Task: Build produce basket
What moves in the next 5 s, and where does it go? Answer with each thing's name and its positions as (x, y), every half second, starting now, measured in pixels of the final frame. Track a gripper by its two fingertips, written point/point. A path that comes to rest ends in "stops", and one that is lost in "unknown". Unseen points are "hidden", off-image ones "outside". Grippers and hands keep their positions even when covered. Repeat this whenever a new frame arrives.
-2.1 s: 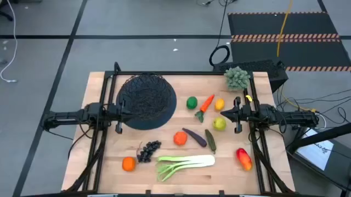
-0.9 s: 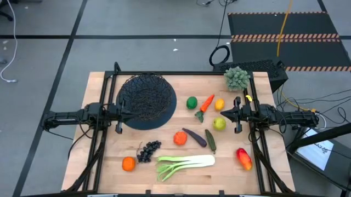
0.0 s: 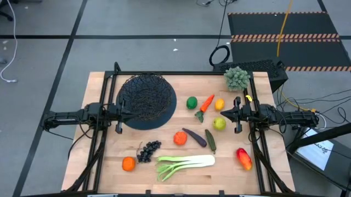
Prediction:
robot's left gripper: (138, 115)/(138, 116) (138, 115)/(138, 116) (138, 115)/(138, 116) (138, 115)/(138, 116) (138, 115)/(138, 116) (138, 115)/(138, 116) (138, 115)/(138, 116) (138, 113)/(138, 114) (138, 114)/(138, 114) (126, 106)/(126, 107) (110, 92)/(110, 92)
robot's right gripper: (221, 113)/(221, 113) (221, 113)/(221, 113) (221, 113)/(221, 113) (221, 113)/(221, 113) (221, 113)/(221, 113) (221, 111)/(221, 111) (228, 103)/(228, 103) (226, 94)/(226, 94) (222, 92)/(222, 92) (215, 94)/(215, 94) (211, 96)/(211, 96)

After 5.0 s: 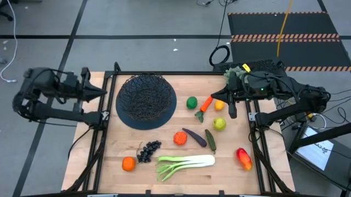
green and white celery: (185, 164) (185, 164) (185, 164) (185, 164) (185, 164) (185, 164) (185, 164) (184, 155) (182, 143) (180, 133) (174, 126)
robot's left gripper: (110, 92)/(110, 92) (134, 103)/(134, 103) (143, 108)/(143, 108) (143, 108)/(143, 108) (143, 111)/(143, 111) (145, 112)/(145, 112) (147, 113)/(147, 113) (147, 113)/(147, 113) (147, 113)/(147, 113) (147, 113)/(147, 113) (148, 111)/(148, 116)
robot's right gripper: (211, 96)/(211, 96) (200, 111)/(200, 111) (190, 140)/(190, 135) (189, 156)/(190, 147) (191, 160)/(191, 153) (190, 162)/(190, 155) (192, 161)/(192, 156) (190, 156)/(190, 153) (191, 143)/(191, 140) (198, 125)/(198, 122) (192, 122)/(193, 118)

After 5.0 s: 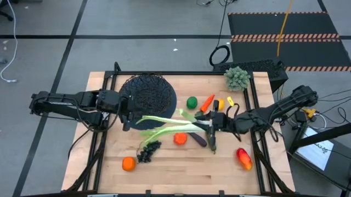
green and white celery: (174, 126) (175, 125) (180, 121) (183, 121) (182, 120) (181, 120) (180, 119) (176, 117) (163, 106) (142, 82) (149, 70)
robot's left gripper: (148, 111)/(148, 116) (160, 114)/(159, 121) (179, 113)/(179, 125) (186, 110)/(187, 125) (185, 115)/(186, 128) (185, 115)/(186, 125) (185, 117)/(186, 121) (185, 118)/(185, 121) (171, 107)/(171, 110) (145, 81)/(146, 83) (146, 77)/(147, 79)
robot's right gripper: (192, 122)/(193, 118) (196, 119)/(197, 115) (202, 115)/(202, 112) (203, 114)/(203, 111) (202, 112)/(203, 109) (201, 113)/(202, 110) (201, 114)/(201, 110) (199, 118)/(201, 110) (204, 125)/(205, 112) (202, 123)/(205, 111) (202, 123)/(205, 111)

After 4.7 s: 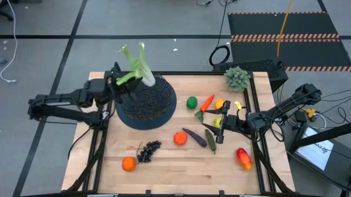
green and white celery: (139, 70) (156, 71) (153, 70) (153, 71) (156, 76) (159, 78) stops
robot's left gripper: (141, 75)/(143, 77) (148, 78)/(150, 80) (147, 77)/(149, 78) (148, 79)/(149, 80) (147, 78)/(150, 81) (145, 75)/(150, 79) (139, 88)/(141, 92) (143, 104)/(143, 108) (143, 105)/(143, 109) (146, 110)/(146, 113) (151, 112)/(151, 116)
robot's right gripper: (202, 123)/(205, 111) (202, 123)/(205, 111) (202, 123)/(204, 112) (202, 123)/(204, 112) (202, 123)/(204, 112) (202, 123)/(204, 112) (201, 121)/(204, 110) (196, 122)/(200, 114) (192, 136)/(196, 128) (210, 151)/(216, 146) (229, 157)/(237, 152)

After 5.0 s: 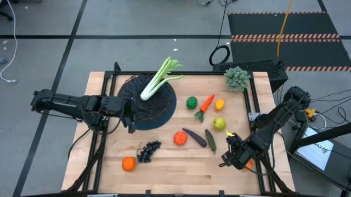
red and yellow mango: (244, 159) (244, 159) (244, 159) (243, 158) (240, 155) (238, 153) (229, 148) (208, 136) (193, 129) (188, 126) (188, 125)
robot's left gripper: (151, 112)/(151, 116) (151, 112)/(151, 115) (152, 111)/(152, 115) (152, 111)/(152, 115) (152, 111)/(152, 115) (152, 111)/(152, 115) (152, 111)/(152, 115) (153, 117)/(152, 121) (164, 119)/(162, 131) (179, 118)/(177, 136) (188, 118)/(187, 132)
robot's right gripper: (229, 157)/(237, 152) (240, 164)/(249, 159) (240, 164)/(250, 157) (238, 163)/(248, 156) (235, 160)/(245, 154) (237, 158)/(244, 153) (226, 158)/(233, 152) (201, 142)/(206, 133) (186, 132)/(189, 122) (183, 135)/(184, 123) (183, 131)/(185, 120)

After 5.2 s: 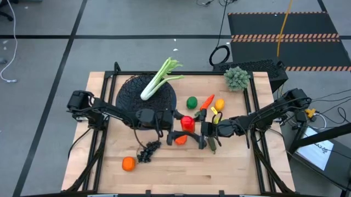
red and yellow mango: (188, 125) (186, 125) (170, 115) (150, 89) (153, 91) (157, 92) (159, 94) (159, 97) (159, 100) stops
robot's left gripper: (191, 120)/(190, 133) (190, 121)/(189, 132) (173, 110)/(173, 122) (150, 84)/(154, 93) (155, 86)/(160, 94) (155, 88)/(161, 96) (154, 86)/(162, 95) (154, 83)/(160, 91) (154, 92)/(157, 99) (159, 105)/(160, 113) (155, 119)/(155, 128)
robot's right gripper: (183, 131)/(185, 121) (184, 133)/(185, 121) (186, 135)/(187, 121) (186, 135)/(188, 121) (186, 135)/(188, 121) (186, 135)/(188, 121) (186, 135)/(188, 121) (187, 135)/(189, 121) (188, 135)/(190, 122) (191, 135)/(194, 123) (191, 132)/(194, 120)

